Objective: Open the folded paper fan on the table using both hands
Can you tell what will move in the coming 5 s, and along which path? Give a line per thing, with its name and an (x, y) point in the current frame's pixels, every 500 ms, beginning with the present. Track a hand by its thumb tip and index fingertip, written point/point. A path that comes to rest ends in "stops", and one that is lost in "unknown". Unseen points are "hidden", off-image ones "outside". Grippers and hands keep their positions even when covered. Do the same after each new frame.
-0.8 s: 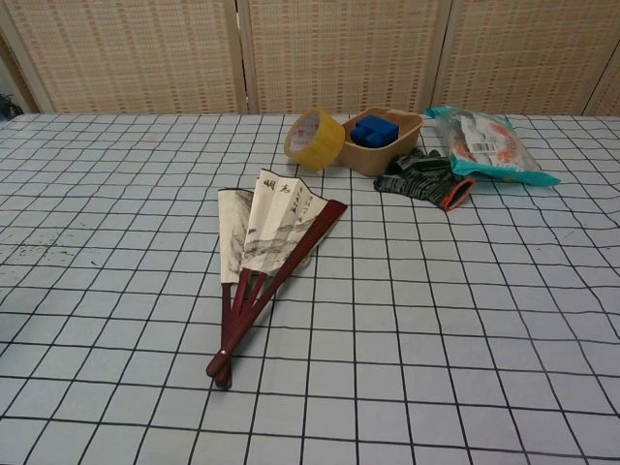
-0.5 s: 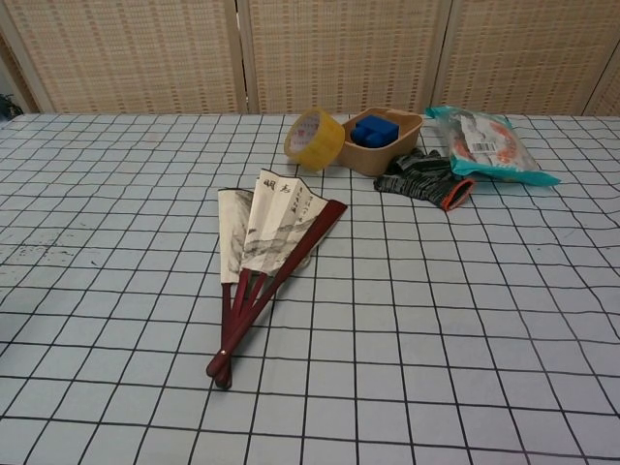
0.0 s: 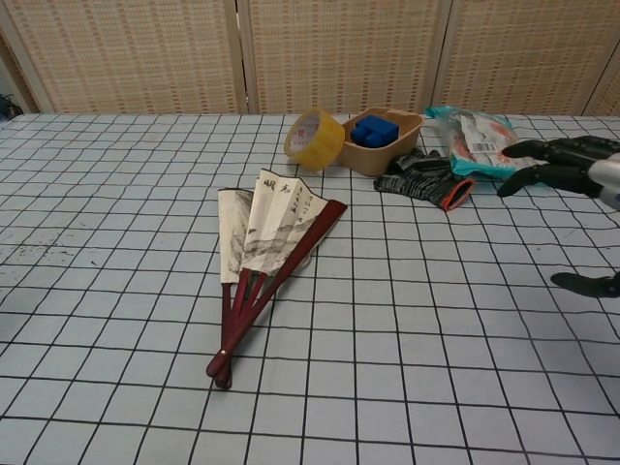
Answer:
paper folding fan with dark red ribs: (270, 248) (270, 248) (270, 249) (259, 250) (228, 236) (165, 181) (111, 136) (103, 138) (125, 129) (144, 112) (170, 102)
right robot hand: (552, 279)/(498, 194) (409, 270)/(372, 212) (321, 267)/(297, 228) (290, 260)/(278, 240) (263, 226)/(260, 215) (233, 162)/(235, 148) (197, 120)/(202, 105) (186, 120)/(191, 104) (207, 103)/(213, 87) (235, 84)/(240, 66) (264, 75)/(269, 54)
left robot hand: outside outside outside outside outside (38, 260)/(52, 215) (98, 230)/(96, 198) (115, 193)/(98, 166) (112, 188)/(94, 163) (103, 175)/(87, 152) (72, 138)/(62, 133)

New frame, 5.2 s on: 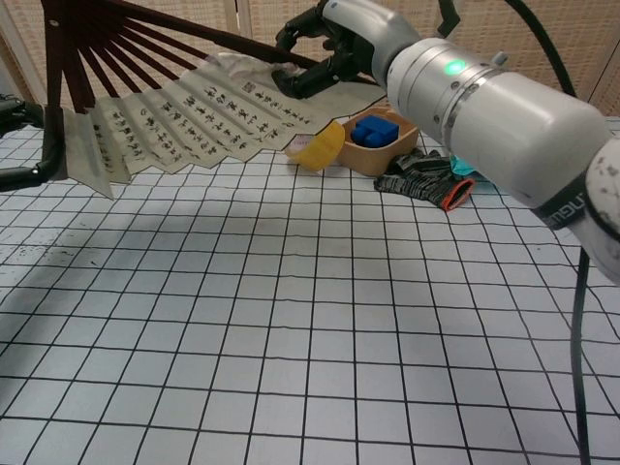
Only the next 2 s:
paper folding fan with dark red ribs: (182, 100) (195, 112) (250, 150) (294, 210) (384, 281)
right robot hand: (275, 75)/(281, 51) (311, 63)/(313, 41) (360, 94)/(358, 80) (428, 183)/(416, 171) (550, 323)/(482, 217)
left robot hand: (55, 118)/(48, 124) (24, 136)/(22, 124) (9, 154)/(23, 141) (12, 182)/(23, 145) outside

